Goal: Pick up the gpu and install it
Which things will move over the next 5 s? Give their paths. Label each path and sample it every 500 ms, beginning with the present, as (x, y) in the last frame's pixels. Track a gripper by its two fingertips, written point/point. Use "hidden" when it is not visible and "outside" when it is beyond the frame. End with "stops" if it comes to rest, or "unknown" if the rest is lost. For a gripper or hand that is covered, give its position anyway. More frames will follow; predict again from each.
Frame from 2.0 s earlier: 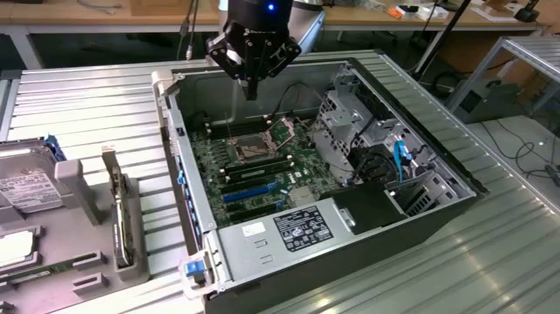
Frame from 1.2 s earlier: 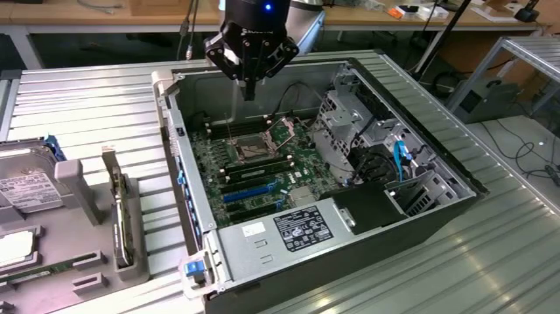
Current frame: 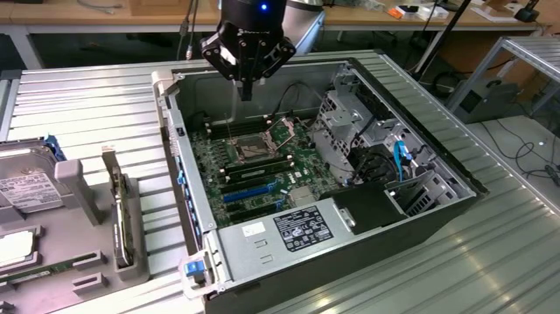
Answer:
gripper: (245, 96)/(244, 96) (244, 96)/(243, 96) (242, 97)/(242, 97) (241, 97)/(241, 97) (240, 97)/(239, 97) (239, 97)/(238, 97) (237, 97)/(237, 97) (236, 97)/(236, 97) (234, 98)/(234, 98) (232, 98)/(232, 98) (229, 98)/(229, 98)

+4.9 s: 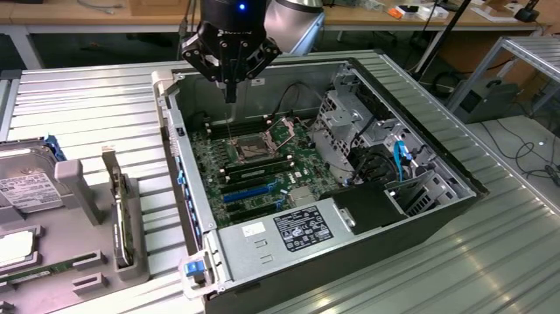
gripper: (230, 98)/(229, 98) (227, 98)/(226, 98) (225, 99)/(225, 99) (223, 99)/(223, 99) (222, 99)/(221, 99) (220, 99)/(219, 99) (218, 99)/(218, 99) (217, 100)/(216, 100) stops

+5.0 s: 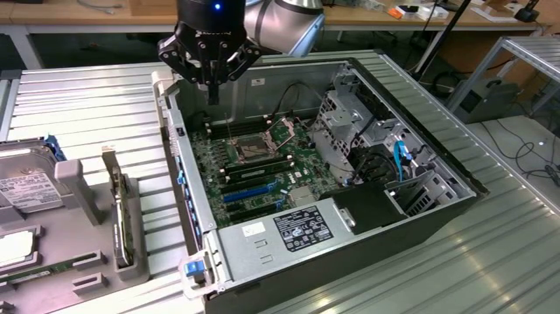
gripper: (213, 100)/(212, 100) (211, 100)/(211, 100) (207, 101)/(207, 101) (204, 101)/(204, 101) (202, 101)/(201, 101) (199, 102)/(199, 102) (196, 102)/(196, 102) (193, 102)/(192, 102) (190, 103)/(190, 103) stops

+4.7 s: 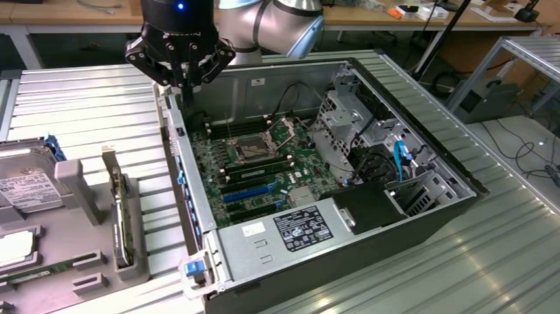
gripper: (188, 103)/(187, 103) (185, 103)/(185, 103) (181, 104)/(180, 104) (177, 104)/(177, 104) (172, 105)/(172, 105) (170, 105)/(169, 105) (166, 106)/(165, 106) (164, 106)/(163, 106) (161, 106)/(160, 106) (158, 107)/(157, 107) (153, 107)/(153, 107)

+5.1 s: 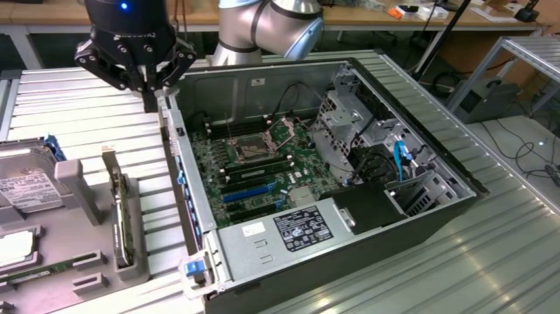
gripper: (152, 107)/(151, 107) (149, 109)/(148, 109) (150, 114)/(149, 114) (151, 118)/(150, 118) (152, 123)/(151, 123) (153, 129)/(152, 129) (154, 134)/(153, 134) (155, 139)/(154, 139) (156, 145)/(156, 145) (153, 150)/(152, 150) (146, 156)/(145, 156)

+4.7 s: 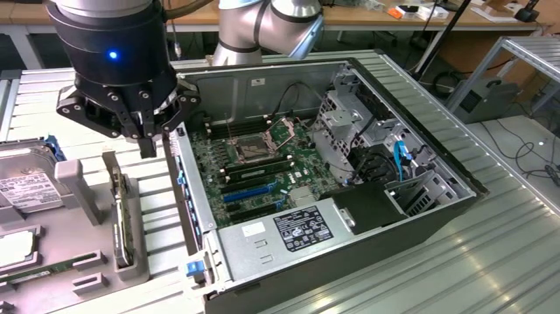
gripper: (149, 152)/(148, 153) (146, 158)/(145, 158) (146, 160)/(145, 160) (145, 164)/(145, 164) (144, 168)/(143, 168) (143, 170)/(143, 170) (143, 170)/(143, 170) (142, 170)/(142, 170) (154, 168)/(129, 171) (151, 169)/(126, 173) (141, 174)/(116, 178)

